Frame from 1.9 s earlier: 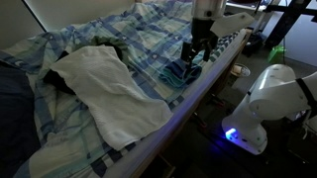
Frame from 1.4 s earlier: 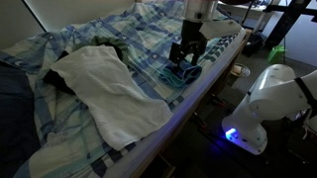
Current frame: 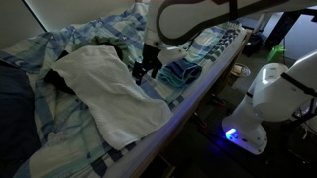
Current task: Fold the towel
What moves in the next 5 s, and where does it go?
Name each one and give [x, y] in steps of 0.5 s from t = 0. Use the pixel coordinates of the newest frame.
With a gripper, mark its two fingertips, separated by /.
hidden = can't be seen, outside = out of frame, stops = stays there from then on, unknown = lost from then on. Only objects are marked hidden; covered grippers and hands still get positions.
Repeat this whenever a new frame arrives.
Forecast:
gripper: [152, 78]/[138, 84] [148, 76]/[134, 81] [141, 72]/[128, 75] [131, 65]/[118, 66] [124, 58]/[111, 59] [127, 57]/[115, 57] [126, 51]/[112, 50] [122, 48]/[109, 45] [121, 46]/[107, 43] [125, 54]/[112, 51] [126, 64]/[115, 61]

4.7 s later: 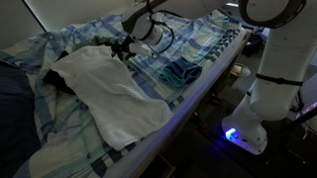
gripper: [126, 59]/[113, 56] [126, 67]/[116, 64] [121, 65]/[117, 64] [118, 63]/[117, 63] [114, 61]/[113, 60] [113, 59]/[112, 58] [113, 57]/[112, 56] [112, 55]/[111, 55] [115, 57]/[115, 57] [121, 59]/[120, 59] [120, 61]/[120, 61]

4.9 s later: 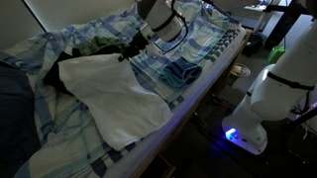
white towel: [115, 99] [117, 100] [119, 102] [122, 104] [124, 106] [125, 107] [126, 108] [128, 113] [129, 115] stops
gripper: [121, 60]/[120, 60] [117, 67]/[117, 67] [123, 69]/[122, 69] [133, 81]/[132, 81] [139, 91]/[138, 92] [141, 94]/[141, 95] [141, 97]/[141, 98] [147, 117]/[147, 117] [156, 121]/[156, 122] [162, 115]/[162, 115] [162, 111]/[162, 112]

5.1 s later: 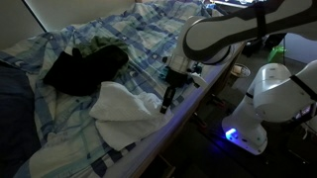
white towel: [129, 115] [130, 116] [131, 118] [133, 120] [134, 121] [135, 121] stops
gripper: [162, 111]/[162, 112] [163, 117]/[163, 118] [168, 131]/[168, 132] [174, 131]/[174, 131] [176, 120]/[176, 121] [177, 117]/[177, 120] [176, 112]/[177, 122] [174, 111]/[178, 125] [173, 108]/[178, 124] [170, 98]/[173, 113] [167, 95]/[167, 107]

